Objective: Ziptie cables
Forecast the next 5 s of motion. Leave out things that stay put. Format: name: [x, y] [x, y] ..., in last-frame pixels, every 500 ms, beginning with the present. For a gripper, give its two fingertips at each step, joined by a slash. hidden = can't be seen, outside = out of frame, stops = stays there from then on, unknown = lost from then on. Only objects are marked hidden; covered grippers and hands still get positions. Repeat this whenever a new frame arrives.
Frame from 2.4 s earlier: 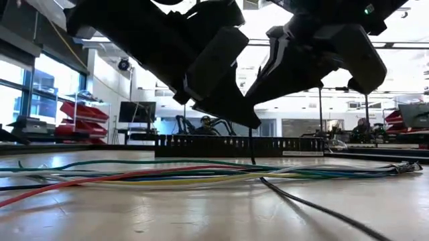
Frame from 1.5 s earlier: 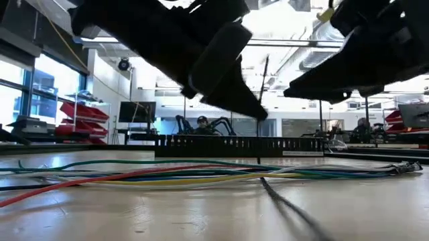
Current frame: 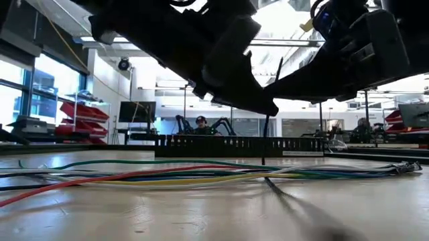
black zip tie: [264, 165] [250, 165] [246, 167] [246, 170] [246, 170] [247, 171] [252, 174] [260, 177] [280, 174] [249, 158] [229, 146]
bundle of multicolored cables: [201, 175] [200, 176] [200, 176] [200, 176] [200, 176] [200, 176] [201, 176] [202, 177] [206, 176] [208, 168] [209, 163]
left gripper: [276, 114]/[273, 110] [213, 122]/[223, 114] [173, 188]/[201, 164] [237, 195]/[260, 157] [241, 180]/[265, 144] [235, 194]/[271, 153] [255, 200]/[291, 159] [292, 200]/[320, 163] [331, 174]/[339, 161] [288, 129]/[290, 124] [256, 108]/[257, 103]
right gripper: [263, 94]/[264, 90] [256, 106]/[256, 102] [241, 128]/[241, 124] [242, 132]/[242, 128] [244, 130]/[244, 126] [245, 130]/[245, 126] [243, 128]/[243, 124] [239, 126]/[239, 122] [238, 125]/[238, 121] [241, 123]/[241, 119] [237, 114]/[237, 109]

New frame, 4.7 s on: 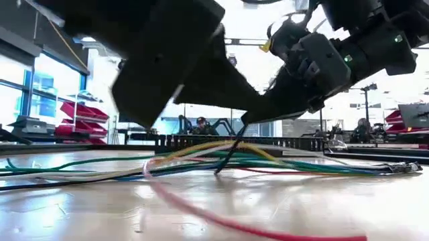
black zip tie: [231, 151] [227, 142] [224, 134] [219, 129] [206, 132] [208, 133] [218, 131] [219, 128] [217, 135] [217, 139] [217, 140]
left gripper: [263, 110]/[263, 106] [252, 106]/[252, 101] [241, 101]/[241, 96] [227, 98]/[227, 93] [209, 102]/[209, 97] [210, 103]/[210, 97] [225, 103]/[225, 97] [225, 97]/[225, 91] stops
right gripper: [243, 122]/[243, 118] [234, 108]/[234, 104] [224, 94]/[224, 90] [215, 84]/[215, 80] [205, 90]/[205, 85] [202, 96]/[202, 91] [200, 89]/[200, 84] [201, 82]/[201, 78] [198, 107]/[198, 103] [195, 120]/[195, 115] [192, 128]/[192, 123]

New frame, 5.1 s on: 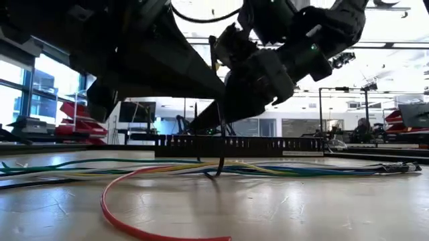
black zip tie: [217, 141] [217, 141] [218, 141] [219, 141] [220, 141] [219, 142] [219, 145] [221, 147] [221, 147] [221, 147] [229, 144]
left gripper: [223, 94]/[223, 89] [224, 94]/[224, 89] [225, 96]/[226, 91] [227, 98]/[228, 93] [228, 100]/[229, 94] [228, 100]/[229, 95] [228, 100]/[229, 95] [236, 103]/[236, 98] [237, 104]/[237, 99] [237, 105]/[237, 100] [235, 108]/[236, 103]
right gripper: [191, 129]/[191, 125] [201, 128]/[198, 122] [202, 128]/[200, 122] [201, 128]/[199, 123] [200, 127]/[198, 121] [197, 122]/[197, 116] [191, 142]/[190, 137] [185, 153]/[184, 145] [182, 156]/[181, 148] [177, 157]/[177, 151] [200, 156]/[200, 151]

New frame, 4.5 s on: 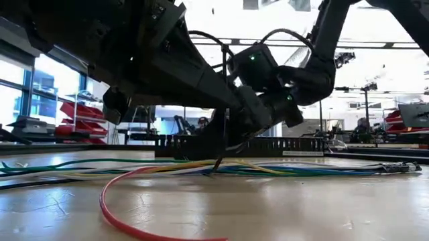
black zip tie: [221, 147] [229, 144] [239, 143] [244, 137] [245, 137] [252, 131] [256, 128] [258, 124] [260, 114] [260, 117] [260, 118]
bundle of multicolored cables: [207, 169] [210, 168] [212, 168] [212, 166] [212, 166] [211, 162] [210, 161] [209, 158] [207, 151] [206, 155] [206, 155]
left gripper: [237, 105]/[237, 100] [235, 108]/[236, 103] [238, 118]/[239, 112] [251, 125]/[252, 118] [252, 123]/[253, 116] [263, 118]/[264, 112] [269, 116]/[271, 110] [273, 116]/[274, 110] [282, 114]/[283, 108] [273, 106]/[275, 100] [274, 106]/[276, 100]
right gripper: [177, 157]/[177, 151] [200, 156]/[200, 151] [221, 153]/[221, 148] [222, 100]/[222, 96] [227, 100]/[227, 95] [230, 101]/[230, 95] [231, 101]/[231, 95] [229, 96]/[229, 91] [231, 86]/[231, 81] [235, 84]/[235, 79] [236, 84]/[236, 79]

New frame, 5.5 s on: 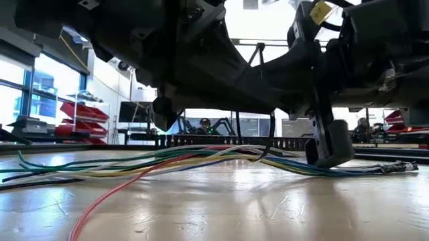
black zip tie: [261, 120] [261, 120] [262, 118] [265, 112] [267, 110] [266, 100] [262, 99] [259, 101] [255, 104] [225, 151] [225, 151]
bundle of multicolored cables: [206, 157] [206, 157] [205, 158] [205, 154] [205, 152] [199, 143] [197, 143] [196, 145] [196, 148] [193, 174] [194, 174]
left gripper: [275, 110]/[276, 104] [273, 110]/[275, 104] [274, 108]/[276, 102] [281, 98]/[282, 92] [282, 94]/[284, 88] [289, 97]/[289, 74] [285, 95]/[285, 70] [277, 91]/[277, 69] [269, 88]/[269, 68] [261, 90]/[271, 64] [197, 97]/[206, 84]
right gripper: [237, 79]/[237, 74] [239, 77]/[239, 72] [242, 76]/[242, 71] [243, 72]/[243, 67] [246, 70]/[246, 64] [238, 65]/[238, 59] [236, 65]/[236, 59] [236, 66]/[236, 61] [236, 68]/[236, 62] [231, 78]/[231, 72] [228, 85]/[228, 80]

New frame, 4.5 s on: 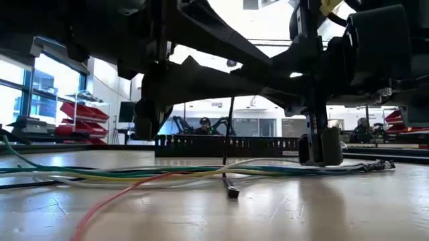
black zip tie: [225, 151] [225, 151] [226, 152] [225, 154] [225, 155] [225, 155] stops
left gripper: [261, 90]/[271, 64] [197, 97]/[206, 84] [162, 155]/[187, 135] [205, 183]/[234, 147] [233, 173]/[259, 134] [225, 168]/[253, 130] [242, 170]/[268, 133] [259, 171]/[283, 136] [249, 190]/[276, 156] [246, 191]/[275, 157] [242, 192]/[274, 159]
right gripper: [231, 78]/[231, 72] [228, 85]/[228, 80] [224, 95]/[224, 89] [219, 98]/[219, 93] [218, 97]/[218, 92] [219, 98]/[219, 92] [217, 98]/[217, 93] stops

